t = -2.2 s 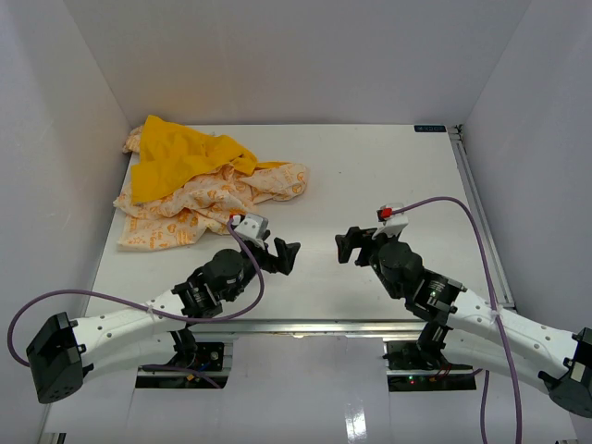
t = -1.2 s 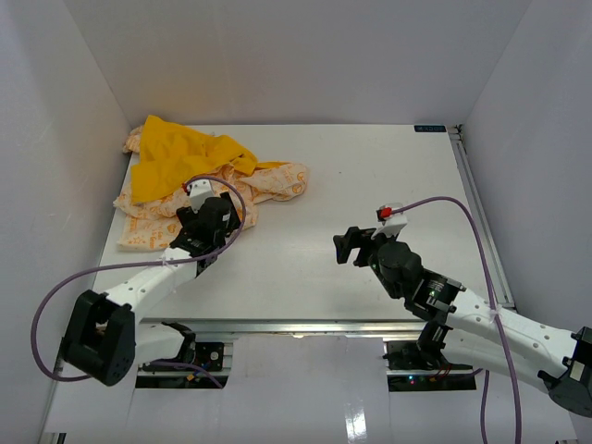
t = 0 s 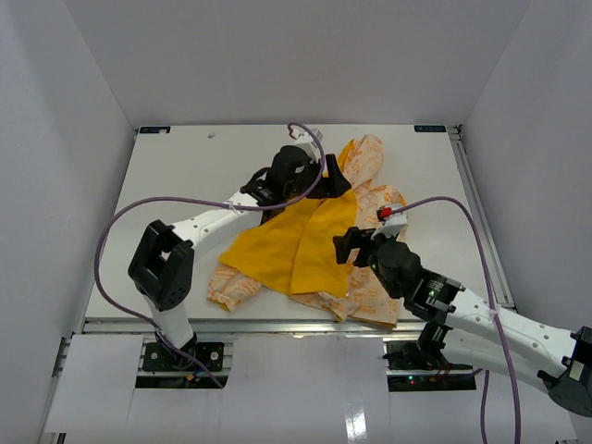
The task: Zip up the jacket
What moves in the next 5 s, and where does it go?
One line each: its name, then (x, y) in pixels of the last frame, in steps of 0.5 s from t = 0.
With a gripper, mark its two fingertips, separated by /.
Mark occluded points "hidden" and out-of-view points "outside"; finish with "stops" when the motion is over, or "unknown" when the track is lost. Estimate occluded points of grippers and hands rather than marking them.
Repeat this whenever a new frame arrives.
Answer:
robot's left gripper: (326, 184)/(349, 185) (247, 219)/(269, 215) (313, 241)/(328, 248) (349, 245)/(367, 254) (343, 254)/(343, 254) (327, 242)/(327, 242) (294, 243)/(294, 243) (258, 242)/(276, 243) (284, 251)/(302, 257) (276, 261)/(295, 267) (250, 251)/(271, 254)
robot's right gripper: (335, 237)/(363, 234) (335, 239)/(366, 236) (352, 264)/(375, 263) (367, 265)/(388, 264) (367, 265)/(389, 265) (363, 266)/(384, 266) (332, 279)/(351, 274) (316, 278)/(332, 271) (331, 268)/(347, 263) (340, 266)/(357, 262) (340, 267)/(357, 263)

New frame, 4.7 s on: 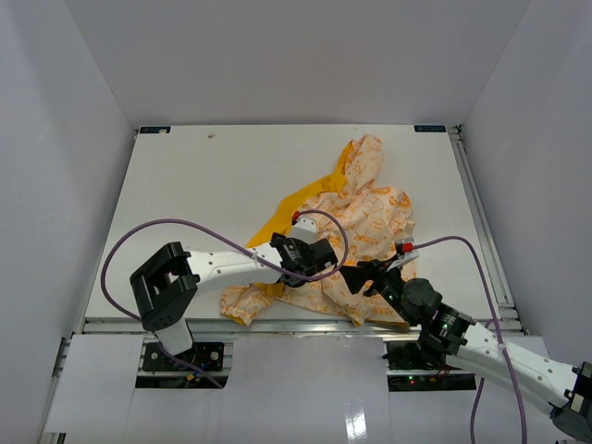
robot's left gripper: (268, 260)/(287, 266) (237, 249)/(259, 251) (246, 249)/(268, 252) (264, 230)/(279, 234) (265, 248)/(276, 251) (273, 244)/(277, 245) (271, 254)/(278, 256) (266, 262)/(272, 264) (280, 247)/(280, 247) (291, 239)/(291, 239) (293, 242)/(293, 242)
robot's right gripper: (340, 267)/(357, 263) (340, 267)/(357, 263) (340, 267)/(357, 263) (338, 270)/(356, 265) (338, 271)/(355, 264) (337, 271)/(355, 265) (338, 271)/(355, 265) (339, 270)/(356, 264) (336, 273)/(355, 266) (317, 271)/(334, 262) (282, 269)/(296, 259)

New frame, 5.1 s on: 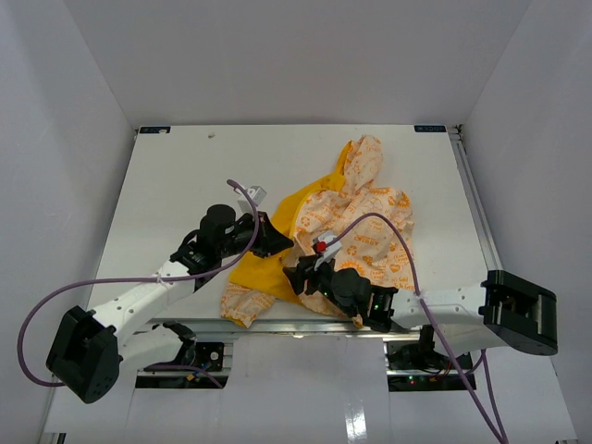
robot's left gripper: (292, 242)/(292, 242) (291, 243)/(291, 243) (294, 244)/(294, 244) (296, 246)/(296, 246) (297, 249)/(297, 249) (292, 251)/(299, 254) (285, 265)/(292, 271) (292, 268)/(295, 273) (296, 276)/(299, 282) (299, 281)/(303, 286) (302, 282)/(303, 283)
robot's right gripper: (283, 267)/(298, 258) (283, 264)/(298, 255) (280, 264)/(294, 255) (282, 267)/(289, 260) (285, 266)/(285, 266) (296, 277)/(296, 277) (304, 279)/(304, 279) (306, 284)/(306, 284) (308, 278)/(308, 278) stops

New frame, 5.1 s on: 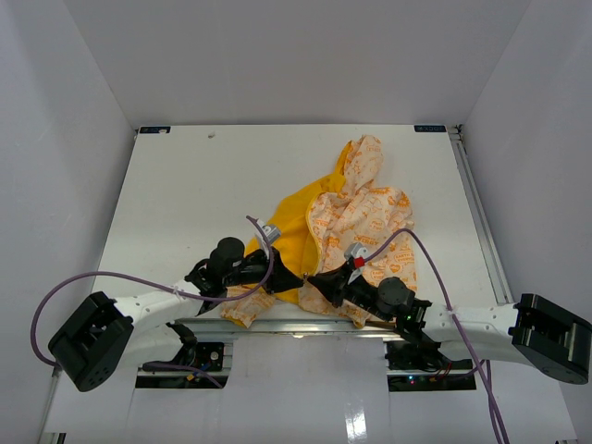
robot's left gripper: (303, 283)/(303, 283) (303, 282)/(303, 282) (302, 279)/(302, 279) (300, 275)/(300, 275) (301, 278)/(301, 278) (299, 278)/(299, 278) (299, 278)/(299, 278) (296, 275)/(301, 281) (300, 259)/(307, 267) (306, 252)/(307, 254) (300, 265)/(301, 266)
robot's right gripper: (308, 277)/(308, 277) (310, 272)/(310, 272) (311, 275)/(311, 275) (312, 274)/(312, 274) (308, 272)/(308, 272) (308, 267)/(308, 267) stops

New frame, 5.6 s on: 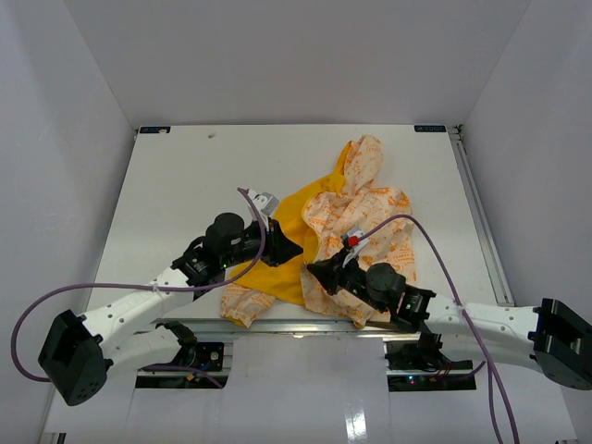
robot's left gripper: (301, 248)/(302, 249) (301, 260)/(303, 261) (299, 252)/(304, 254) (303, 257)/(306, 259) (295, 270)/(301, 273) (282, 263)/(293, 269) (281, 266)/(293, 272) (277, 265)/(291, 271) (240, 265)/(260, 266) (225, 263)/(244, 258) (250, 261)/(250, 261)
robot's right gripper: (308, 265)/(308, 265) (308, 263)/(308, 263) (308, 262)/(308, 262) (309, 264)/(309, 264) (312, 259)/(312, 259) (316, 282)/(316, 282) (317, 307)/(317, 307) (321, 313)/(321, 313) (322, 279)/(322, 279) (328, 281)/(328, 281) (328, 282)/(328, 282)

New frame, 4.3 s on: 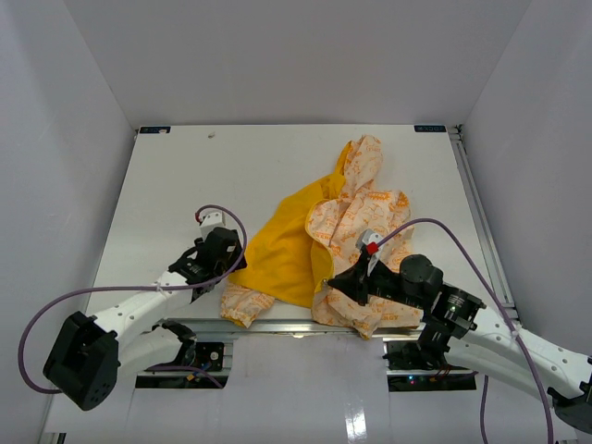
robot's left gripper: (220, 259)/(241, 255) (248, 263)/(248, 263) (249, 262)/(255, 261) (248, 258)/(257, 257) (253, 255)/(253, 255) (296, 277)/(296, 277) (289, 289)/(304, 295) (284, 288)/(299, 295) (284, 295)/(299, 302) (292, 298)/(296, 299) (273, 292)/(286, 296)
robot's right gripper: (328, 281)/(328, 281) (329, 281)/(329, 281) (328, 282)/(328, 282) (328, 282)/(328, 282) (328, 282)/(328, 282) (329, 279)/(329, 279) (343, 267)/(343, 267) stops

